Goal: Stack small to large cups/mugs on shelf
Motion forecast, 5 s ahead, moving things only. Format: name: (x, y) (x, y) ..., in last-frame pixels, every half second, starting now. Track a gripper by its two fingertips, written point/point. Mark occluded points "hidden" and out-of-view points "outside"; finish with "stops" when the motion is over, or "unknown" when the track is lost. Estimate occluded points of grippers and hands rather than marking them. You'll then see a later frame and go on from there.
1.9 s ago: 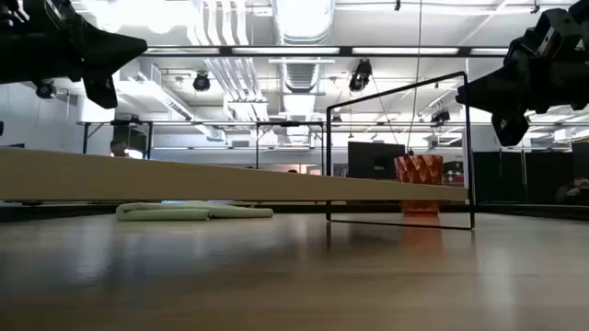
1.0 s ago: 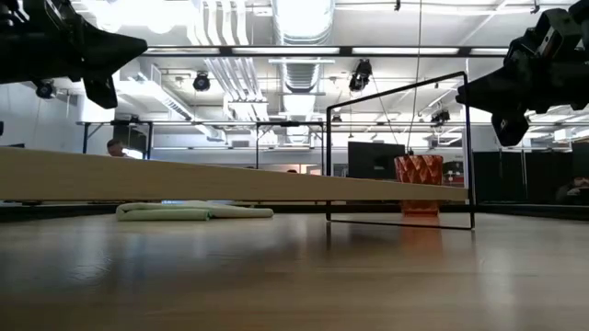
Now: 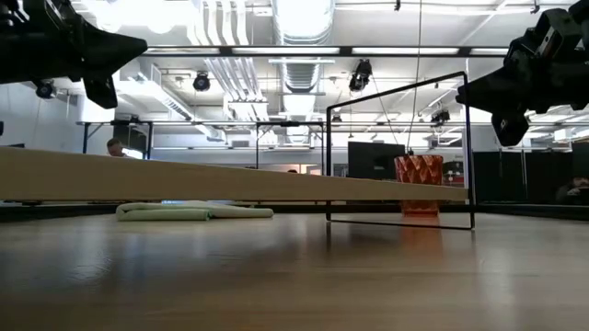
robot's left gripper: (146, 30)/(146, 30) (146, 30)/(146, 30) outside outside (53, 11)/(53, 11) outside outside outside outside outside outside
robot's right gripper: (457, 93)/(456, 98) (457, 93)/(455, 98) (456, 49)/(454, 55) outside outside outside outside outside stops

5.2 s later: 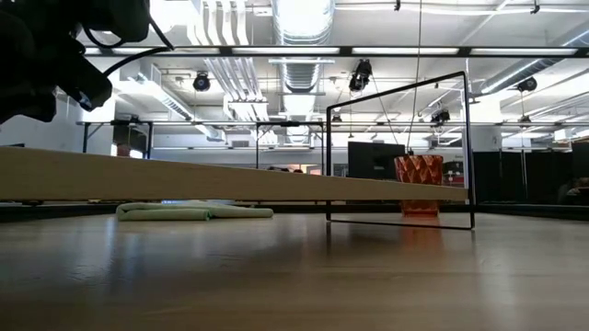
blue ribbed mug: hidden hidden (85, 28) (83, 37) (81, 49) (79, 60) (80, 65) stops
robot's left gripper: outside outside (65, 8)/(65, 8) outside outside (100, 8)/(100, 8) (104, 17)/outside outside outside outside outside
robot's right gripper: outside outside outside outside outside outside outside outside outside outside (452, 12)/(452, 14)

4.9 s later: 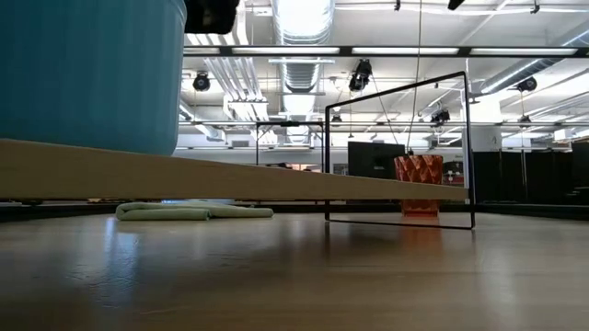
translucent red faceted cup: (420, 185) (420, 185) (420, 185) (420, 185) (420, 185) (420, 185) (420, 185) (420, 185) (416, 173) (401, 115) (385, 57)
robot's right gripper: (451, 8)/(450, 10) (453, 63)/(452, 63) (415, 118)/(416, 119) (411, 143)/(412, 144) (410, 147)/(411, 148) (409, 152)/(411, 153) (406, 154)/(407, 155) (405, 160)/(407, 160) (406, 170)/(407, 170) (405, 144)/(405, 144) (401, 47)/(401, 47)

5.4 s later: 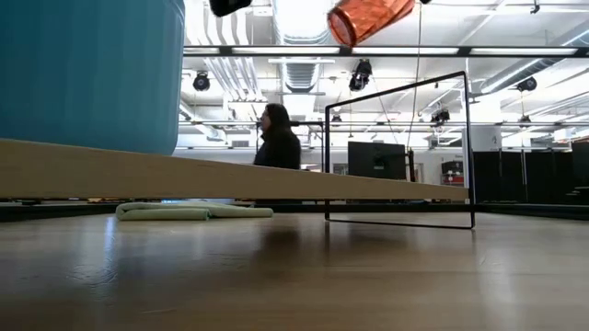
translucent red faceted cup: (372, 11) (331, 26) (308, 48) (299, 78) (291, 99) (287, 107) (261, 100) (268, 108) (287, 106) stops
robot's left gripper: outside (214, 15)/(215, 8) (214, 20)/(215, 15) (208, 31)/(209, 26) (211, 25)/(211, 19) stops
robot's right gripper: outside outside (331, 13)/(331, 13) (331, 23)/(331, 23) (316, 69)/(316, 69) (305, 57)/(300, 64) (272, 32)/(267, 42) (275, 62)/(272, 73) (295, 39)/(290, 53) (293, 7)/(289, 20) (403, 24)/(400, 32)

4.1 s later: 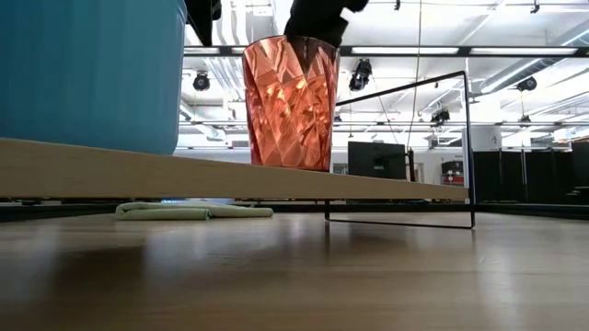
peach plastic cup: hidden hidden hidden hidden hidden hidden hidden hidden (587, 121) (515, 81) (423, 31)
robot's right gripper: (295, 30)/(290, 44) (303, 16)/(300, 26) (422, 27)/(418, 35) (506, 25)/(502, 31) (579, 47)/(578, 54) outside outside outside outside (571, 70)/(571, 71) (445, 20)/(445, 20)

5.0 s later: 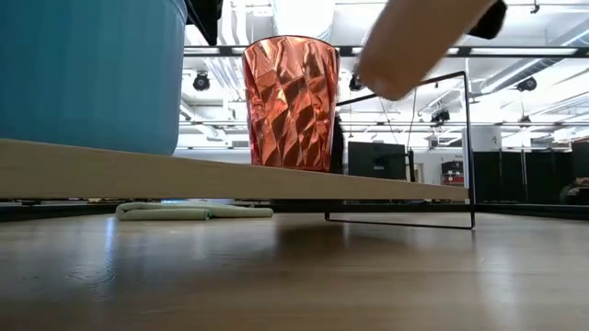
peach plastic cup: (423, 31) (409, 51) (394, 70) (379, 89) (378, 107) (376, 120) stops
robot's left gripper: (216, 24)/(216, 18) (218, 24)/(218, 18) (219, 23)/(219, 17) (217, 23)/(217, 17) (201, 27)/(201, 21) (201, 26)/(201, 20) (201, 26)/(201, 20) (201, 20)/(200, 14) outside outside outside
robot's right gripper: (445, 20)/(445, 20) (409, 24)/(409, 24) (392, 32)/(392, 32) (375, 64)/(375, 64) (377, 87)/(377, 87) (373, 100)/(373, 101) (364, 65)/(364, 69) outside outside outside outside

